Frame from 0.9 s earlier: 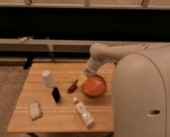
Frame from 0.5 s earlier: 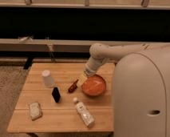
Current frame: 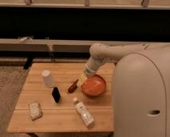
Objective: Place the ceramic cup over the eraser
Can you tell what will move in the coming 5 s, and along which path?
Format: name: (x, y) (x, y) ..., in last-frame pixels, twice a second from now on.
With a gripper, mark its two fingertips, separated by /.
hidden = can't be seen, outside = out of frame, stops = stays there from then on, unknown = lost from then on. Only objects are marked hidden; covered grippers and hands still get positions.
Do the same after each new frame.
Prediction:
robot's right gripper: (78, 87)/(86, 76) (78, 87)/(86, 77) (78, 87)/(86, 77) (78, 87)/(86, 77) (78, 87)/(86, 77) (71, 83)/(78, 72) (63, 79)/(68, 67) (56, 79)/(60, 67) (51, 80)/(55, 68) (47, 81)/(50, 69) (45, 82)/(46, 74)

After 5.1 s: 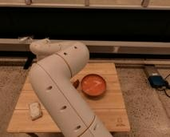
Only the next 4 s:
white cup: hidden hidden hidden hidden hidden (54, 86) (54, 89) (55, 92) (58, 95)
robot's right gripper: (45, 82)/(46, 75) (46, 79)/(46, 78) (47, 73)/(47, 72) (49, 71)/(49, 70) (50, 78)/(51, 77) (52, 83)/(52, 82) (52, 88)/(52, 83) (53, 96)/(53, 81) (53, 98)/(54, 81)

